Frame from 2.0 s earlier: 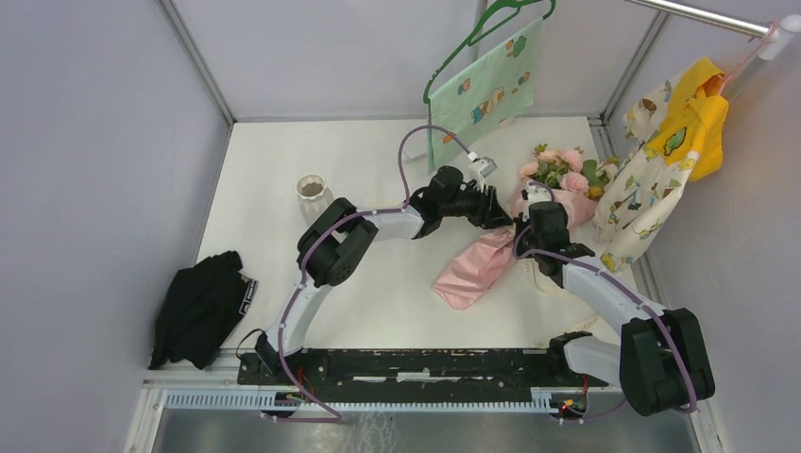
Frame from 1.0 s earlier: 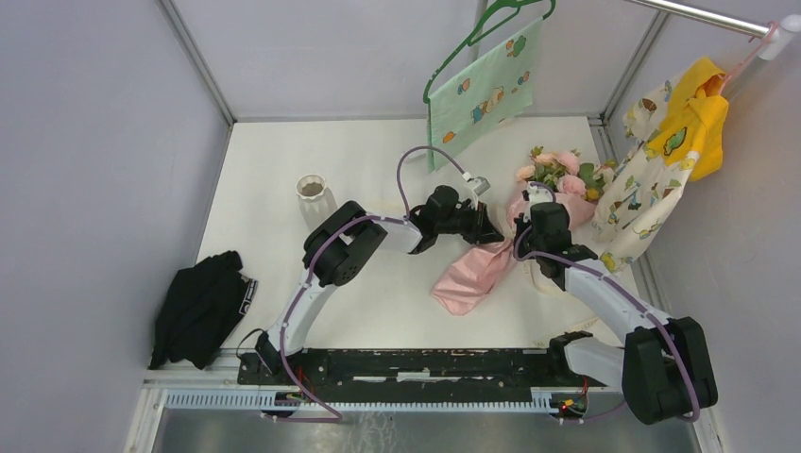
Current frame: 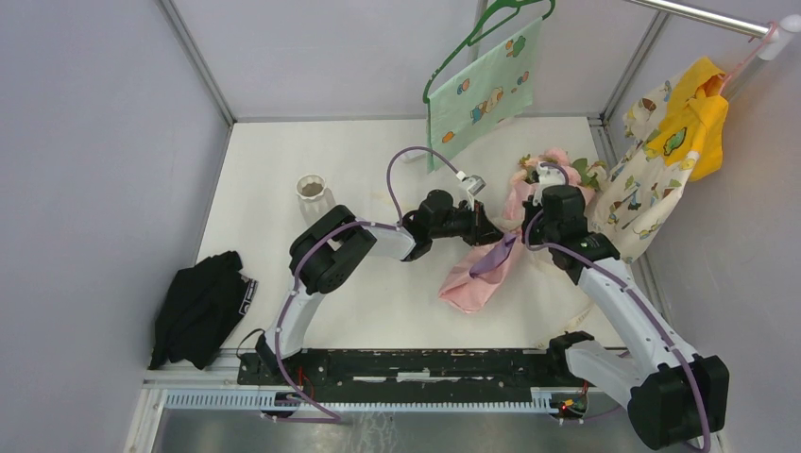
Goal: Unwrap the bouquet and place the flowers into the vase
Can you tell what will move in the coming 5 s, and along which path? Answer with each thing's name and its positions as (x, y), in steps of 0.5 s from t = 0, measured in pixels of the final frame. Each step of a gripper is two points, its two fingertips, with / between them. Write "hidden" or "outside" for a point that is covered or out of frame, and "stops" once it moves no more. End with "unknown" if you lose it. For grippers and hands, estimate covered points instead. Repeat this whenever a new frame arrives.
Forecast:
pink and purple wrapping paper: (503, 248) (507, 264) (511, 280) (516, 296) (511, 290) (482, 268) (483, 263) (483, 257) stops
cream ribbon: (538, 260) (535, 266) (532, 272) (529, 278) (524, 282) (503, 265) stops
peach rose stem: (518, 205) (520, 215) (522, 224) (524, 234) (519, 230) (504, 209) (502, 206) (495, 206) stops
pink rose stem: (538, 206) (539, 217) (541, 227) (542, 238) (542, 234) (525, 217) (521, 214) stops
yellow and cream flower stems: (557, 210) (556, 221) (555, 232) (554, 243) (558, 237) (545, 221) (540, 214) stops
robot's left gripper: (503, 234)/(503, 234) (508, 235)/(508, 236) (483, 245)/(483, 245) (479, 233)/(479, 233) (467, 238)/(468, 239) (467, 248)/(468, 249) (469, 253)/(470, 253) (465, 247)/(466, 247) (453, 239)/(462, 241) (454, 232)/(465, 234) (475, 225)/(484, 227)
robot's right gripper: (525, 224)/(525, 224) (544, 233)/(544, 233) (569, 216)/(574, 217) (543, 234)/(564, 235) (521, 265)/(526, 265) (473, 223)/(478, 222) (478, 212)/(491, 208) (480, 247)/(492, 242) (486, 246)/(488, 245) (493, 251)/(494, 251) (490, 252)/(497, 250)

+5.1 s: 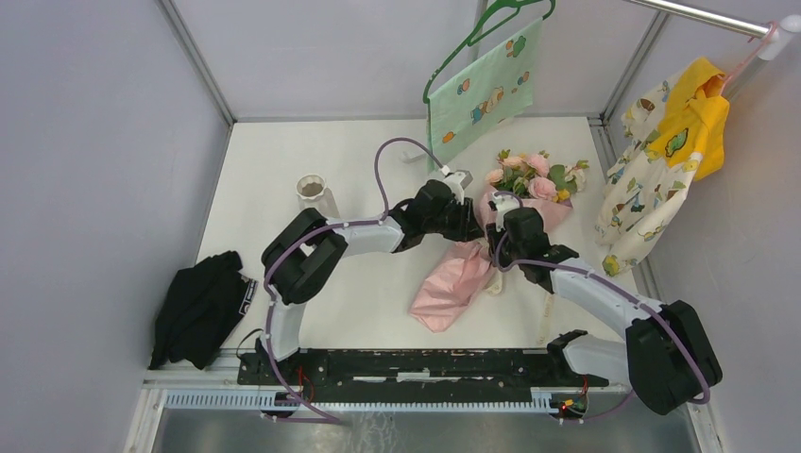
cream ribbon: (498, 267) (498, 267) (497, 267) (491, 267) (492, 266) (496, 259) (502, 250) (510, 248) (513, 238) (567, 217) (638, 226)
robot's left gripper: (477, 232)/(483, 233) (470, 246)/(472, 246) (466, 246)/(467, 246) (464, 245)/(466, 246) (463, 245)/(464, 245) (463, 245)/(464, 245) (462, 247)/(463, 247) (462, 248)/(463, 248) (461, 248)/(462, 248) (461, 227)/(463, 228) (464, 221)/(467, 222)
robot's right gripper: (490, 251)/(499, 248) (496, 247)/(506, 245) (488, 256)/(498, 254) (480, 262)/(490, 259) (484, 252)/(494, 249) (490, 251)/(490, 251) (503, 233)/(503, 233) (513, 206)/(513, 206) (559, 202)/(559, 202) (665, 147)/(665, 147) (775, 166)/(775, 166)

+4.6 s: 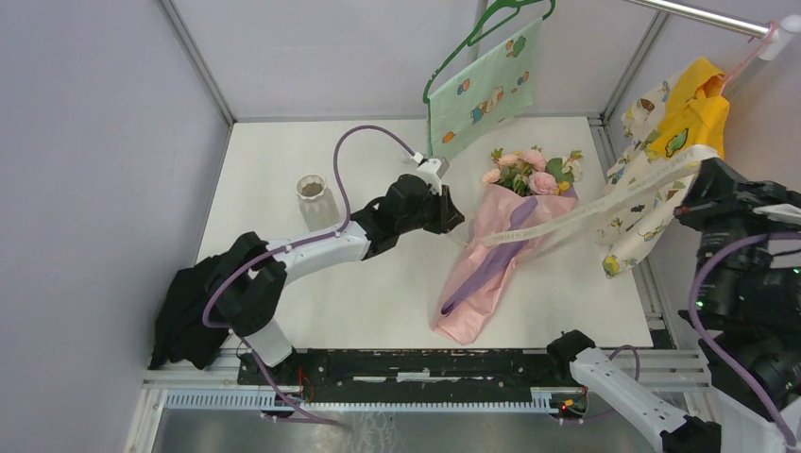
pink and purple wrapping paper: (498, 258) (498, 258) (498, 258) (498, 258) (498, 258) (482, 257) (466, 257) stops
cream ribbon: (586, 210) (657, 231) (608, 247) (559, 262) (551, 269) (547, 275) (543, 280) stops
robot's left gripper: (460, 217)/(462, 217) (469, 228)/(473, 229) (507, 240)/(512, 245) (503, 265)/(507, 269) (511, 271)/(515, 274) (450, 233)/(455, 235) (429, 233)/(432, 234) (427, 232)/(431, 232) (410, 228)/(415, 229) (405, 232)/(410, 233) (428, 250)/(432, 251)
robot's right gripper: (709, 149)/(709, 149) outside outside (579, 161)/(579, 161) (612, 178)/(612, 178) (589, 201)/(604, 204) (533, 202)/(557, 202) (484, 232)/(509, 228) (474, 228)/(497, 225) (485, 233)/(485, 233) (508, 216)/(508, 216)

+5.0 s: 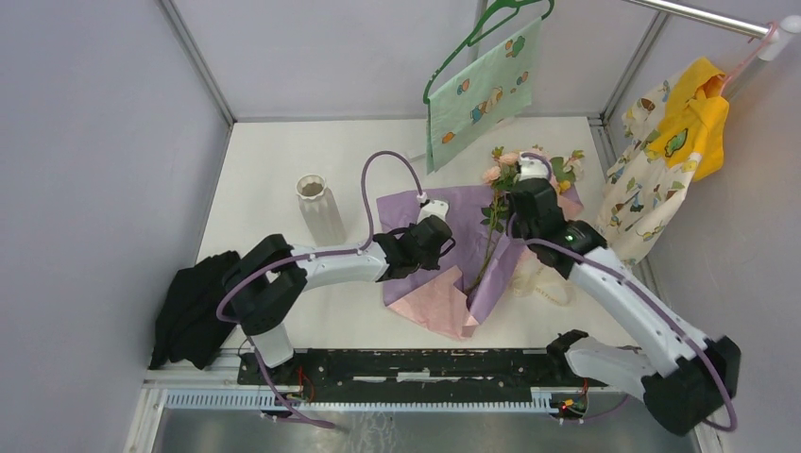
pink and purple wrapping paper: (464, 254) (474, 258) (483, 263) (488, 268) (486, 271) (482, 267) (481, 262) (481, 257) (477, 255) (472, 255) (469, 256)
peach rose stem: (496, 205) (496, 205) (496, 205) (495, 205) (494, 203) (489, 200) (489, 195) (489, 190) stops
pink rose stem: (519, 209) (519, 209) (519, 209) (519, 209) (519, 208) (516, 205) (516, 200) (516, 194) stops
robot's left gripper: (430, 252)/(434, 253) (485, 264)/(488, 266) (516, 316)/(519, 319) (495, 335)/(497, 337) (467, 343)/(469, 346) (427, 364)/(430, 366) (421, 365)/(424, 367) (439, 294)/(453, 301) (433, 228)/(453, 234) (444, 229)/(461, 235) (441, 225)/(458, 231)
robot's right gripper: (514, 216)/(514, 216) (556, 260)/(566, 261) (553, 236)/(567, 238) (528, 232)/(543, 232) (506, 250)/(518, 249) (500, 258)/(511, 257) (499, 238)/(510, 237) (501, 215)/(514, 215) (489, 202)/(499, 202) (487, 178)/(496, 179) (487, 185)/(492, 185)

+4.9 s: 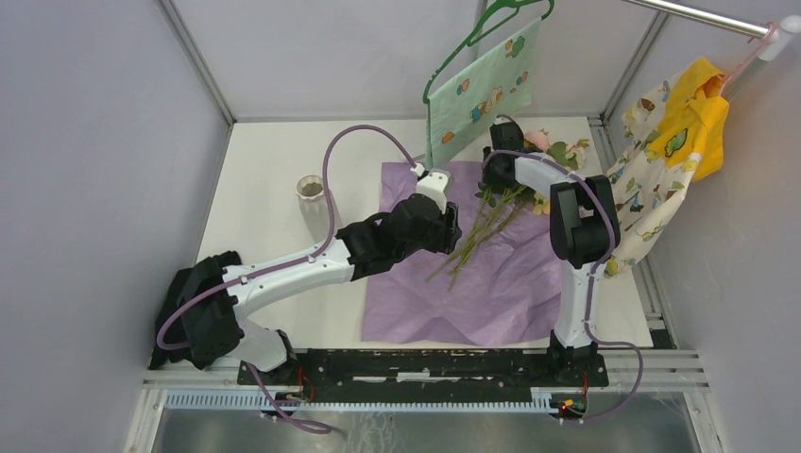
pink and purple wrapping paper: (468, 255) (473, 259) (479, 263) stops
peach rose stem: (484, 189) (483, 188) (486, 175) (489, 141) (452, 95) (379, 62) (333, 57) (325, 76) (320, 101) (310, 123) (307, 123)
robot's left gripper: (441, 225)/(458, 231) (441, 228)/(457, 233) (439, 229)/(455, 234) (421, 215)/(438, 219) (348, 186)/(369, 187) (299, 193)/(321, 191) (284, 199)/(306, 196) (282, 200)/(304, 197) (285, 200)/(307, 197) (288, 200)/(311, 197) (309, 198)/(334, 196)
robot's right gripper: (486, 184)/(494, 185) (487, 186)/(487, 186) (485, 173)/(485, 173) (489, 147)/(489, 147) (450, 115)/(450, 115) (374, 64)/(374, 64) (331, 51)/(331, 51) (324, 77)/(324, 77) (320, 121)/(328, 110) (329, 143)/(344, 122) (412, 166)/(445, 145)

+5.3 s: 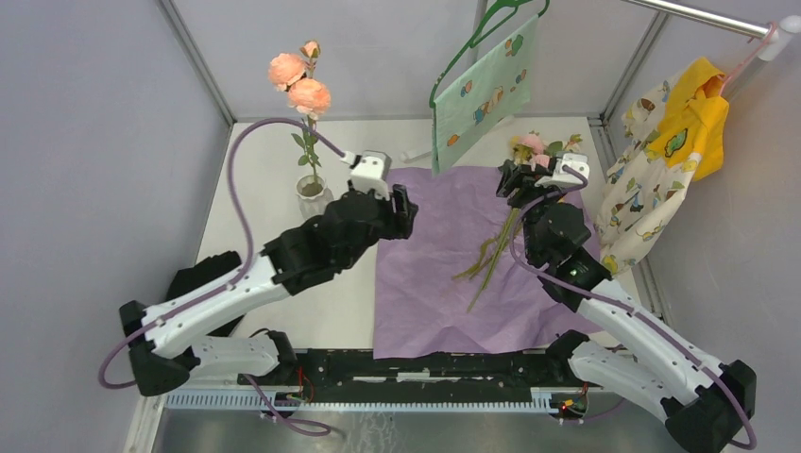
pink rose stem: (517, 206) (517, 206) (517, 206) (517, 206) (510, 195) (498, 176) (479, 152) (420, 96) (366, 49) (343, 64) (343, 65)
robot's left gripper: (390, 201)/(414, 205) (397, 197)/(420, 201) (396, 199)/(419, 204) (396, 202)/(419, 206) (396, 202)/(419, 206) (396, 202)/(419, 206) (342, 192)/(366, 193) (278, 204)/(301, 195) (235, 219)/(256, 206) stops
robot's right gripper: (505, 160)/(533, 163) (490, 173)/(503, 173) (503, 172)/(514, 173) (513, 183)/(522, 184) (514, 186)/(514, 186) (517, 161)/(517, 161) (473, 132)/(473, 132) (404, 82)/(404, 82) (364, 18)/(364, 18) (326, 47)/(326, 47) (330, 42)/(330, 42)

